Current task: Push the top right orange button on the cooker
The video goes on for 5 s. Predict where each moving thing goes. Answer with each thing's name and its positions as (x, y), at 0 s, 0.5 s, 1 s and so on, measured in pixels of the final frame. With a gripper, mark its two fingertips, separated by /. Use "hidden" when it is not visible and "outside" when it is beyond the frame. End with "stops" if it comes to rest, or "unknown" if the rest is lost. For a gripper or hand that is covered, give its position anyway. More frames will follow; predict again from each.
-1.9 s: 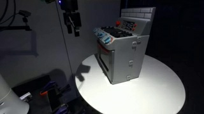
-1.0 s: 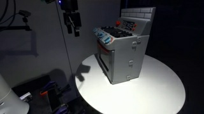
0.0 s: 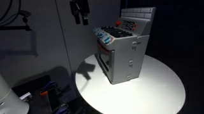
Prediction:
gripper: (86, 25)/(79, 24) (97, 18)/(90, 19) (102, 14)/(95, 16) (102, 14)/(95, 16) (103, 16)/(96, 18) (110, 16)/(104, 18) (116, 17)/(111, 18) (122, 20)/(117, 20) (131, 22)/(124, 22) (133, 22)/(127, 22) (133, 23)/(127, 23)

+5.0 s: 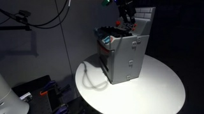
gripper: (133, 23)/(127, 23) (134, 26)/(128, 25) (138, 24)/(132, 23) (139, 24)/(132, 23) (139, 26)/(133, 25) (139, 26)/(133, 25) stops

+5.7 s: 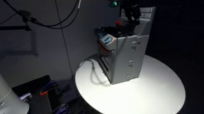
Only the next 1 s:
gripper: (138, 25)/(132, 24) (129, 20)/(123, 19) (118, 16)/(111, 16)

